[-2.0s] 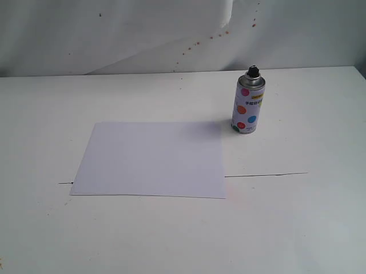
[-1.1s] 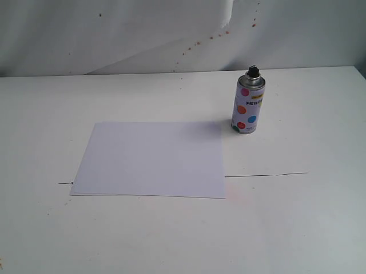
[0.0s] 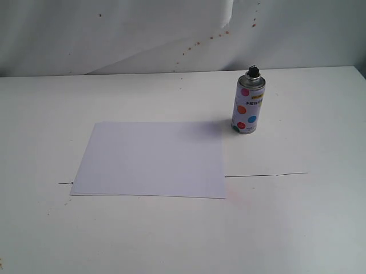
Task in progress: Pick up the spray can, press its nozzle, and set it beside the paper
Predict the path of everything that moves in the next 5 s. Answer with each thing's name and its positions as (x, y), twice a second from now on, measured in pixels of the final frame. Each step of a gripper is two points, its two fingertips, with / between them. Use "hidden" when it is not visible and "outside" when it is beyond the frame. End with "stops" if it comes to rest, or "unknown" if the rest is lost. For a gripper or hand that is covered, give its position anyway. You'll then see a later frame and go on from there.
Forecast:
right gripper: outside (322, 64)/(325, 50) (303, 96)/(304, 84) (283, 128)/(283, 117) (273, 152)/(272, 142) (297, 146)/(295, 137) (296, 148)/(294, 136) (291, 146)/(285, 124) (293, 135)/(288, 111) (270, 117)/(295, 93) (290, 103)/(323, 81)

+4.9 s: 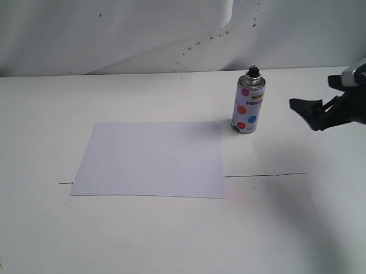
right gripper: (290, 102)/(328, 80) (288, 108)/(303, 84) (283, 108)/(295, 85) (264, 115)/(272, 88) (250, 114)/(259, 87) (242, 117)/(252, 90) (235, 114)/(246, 90) (232, 113)/(243, 90) (230, 113)/(242, 90) (230, 111)/(240, 91) (232, 108)/(241, 90)

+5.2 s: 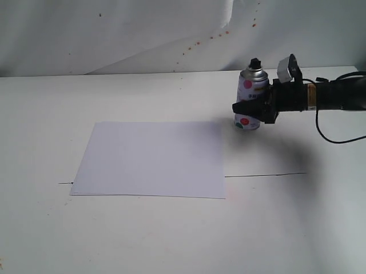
spray can with coloured dots: (251, 96) (251, 51) (198, 53) (191, 54) (184, 58) (178, 62) (172, 64) (179, 67) (185, 73) stops
right gripper: (232, 107)/(242, 89) (229, 66)/(239, 49) (177, 68)/(188, 51) (169, 69)/(180, 53) (162, 74)/(174, 57) (156, 79)/(167, 62) (149, 81)/(161, 64) (157, 82)/(169, 66) (165, 91)/(177, 72) (169, 96)/(183, 76) (166, 90)/(182, 72)

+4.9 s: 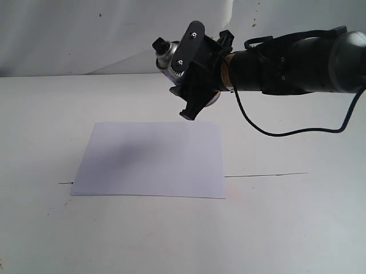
spray can with coloured dots: (189, 74) (176, 74) (196, 78) (211, 84) (218, 94) (212, 97) (209, 106) (206, 121) (195, 127) (186, 125) (183, 126)
right gripper: (170, 90)/(185, 72) (152, 90)/(170, 72) (175, 93)/(192, 76) (192, 99)/(209, 82) (200, 110)/(217, 92) (197, 115)/(211, 98) (198, 124)/(210, 106) (201, 138)/(207, 119) (192, 146)/(197, 126) (184, 144)/(189, 124) (181, 145)/(186, 125)

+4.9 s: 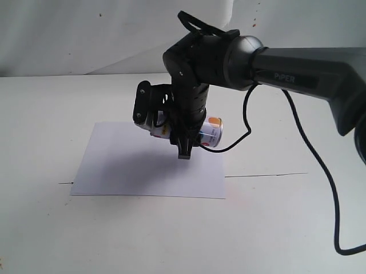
left gripper: outside outside outside outside (33, 82)/(33, 75) (56, 73)/(56, 66) (86, 75)/(87, 68) (114, 90)/(115, 84) (121, 101)/(122, 95) (129, 112)/(130, 106) (133, 118)/(134, 112)

